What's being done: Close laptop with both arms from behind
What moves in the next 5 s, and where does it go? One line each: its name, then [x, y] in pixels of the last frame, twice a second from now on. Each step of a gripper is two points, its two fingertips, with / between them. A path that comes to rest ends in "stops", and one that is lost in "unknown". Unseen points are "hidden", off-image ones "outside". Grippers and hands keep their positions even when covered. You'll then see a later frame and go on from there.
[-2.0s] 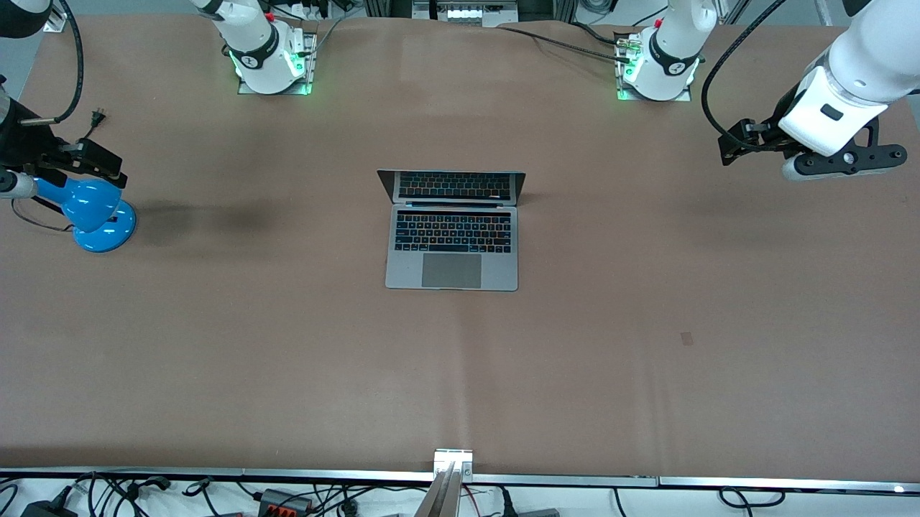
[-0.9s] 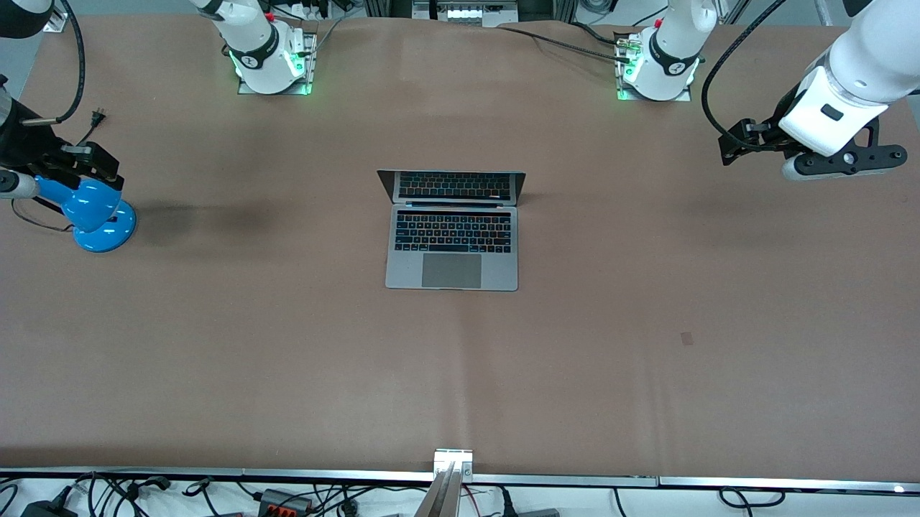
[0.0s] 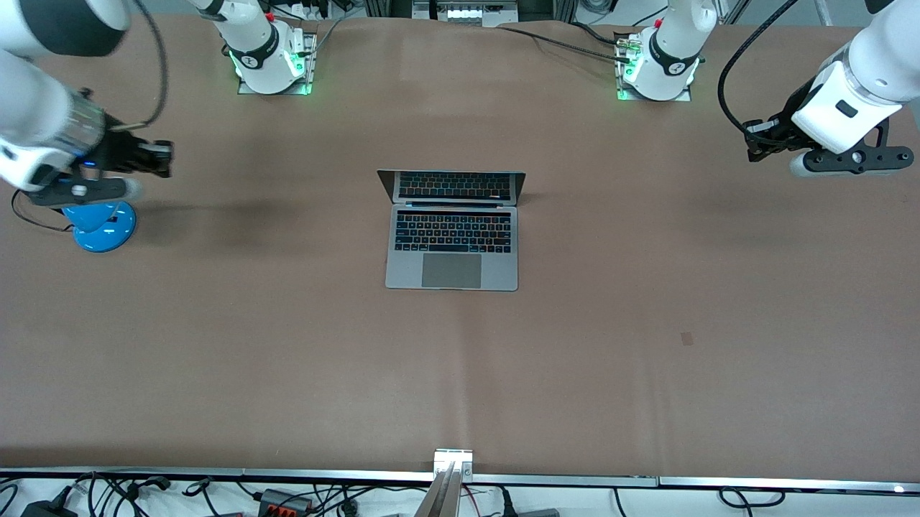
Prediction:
robot's left gripper: [750, 156]/[752, 156] [699, 156]/[700, 156] [594, 159]/[594, 159] [533, 130]/[533, 130] [511, 143]/[512, 143] [505, 159]/[506, 159] [511, 188]/[511, 188] [514, 212]/[514, 212] [512, 235]/[512, 235] [508, 246]/[508, 246] [509, 255]/[509, 255]
robot's right gripper: [168, 172]/[169, 172] [244, 162]/[244, 162] [301, 140]/[301, 140] [340, 130]/[340, 130] [374, 138]/[374, 138] [383, 163]/[383, 163] [389, 183]/[390, 183] [386, 214]/[386, 214] [392, 241]/[392, 241] [395, 257]/[396, 257] [398, 264]/[399, 264]

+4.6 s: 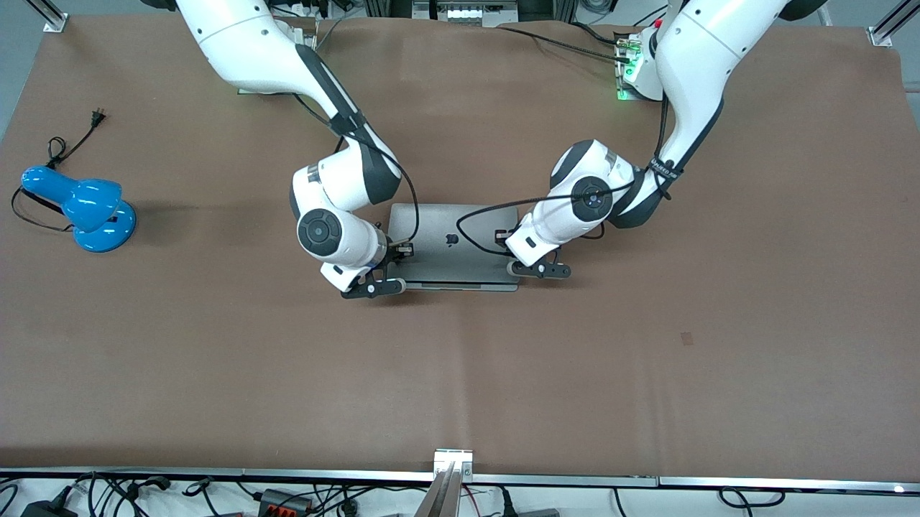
robot's left gripper: [507, 248]/[508, 248] [509, 256]/[509, 256] [509, 258]/[509, 258] [526, 252]/[527, 252] [579, 228]/[579, 228] [684, 191]/[685, 191] [743, 165]/[745, 164] [732, 165]/[756, 163] [726, 165]/[780, 161] stops
robot's right gripper: [396, 258]/[396, 258] [399, 265]/[399, 265] [399, 266]/[399, 266] [382, 278]/[382, 278] [332, 270]/[332, 270] [269, 264]/[287, 264] [169, 263]/[221, 269] [84, 254]/[138, 261] [63, 242]/[119, 247] [67, 224]/[123, 229] [64, 196]/[122, 200]

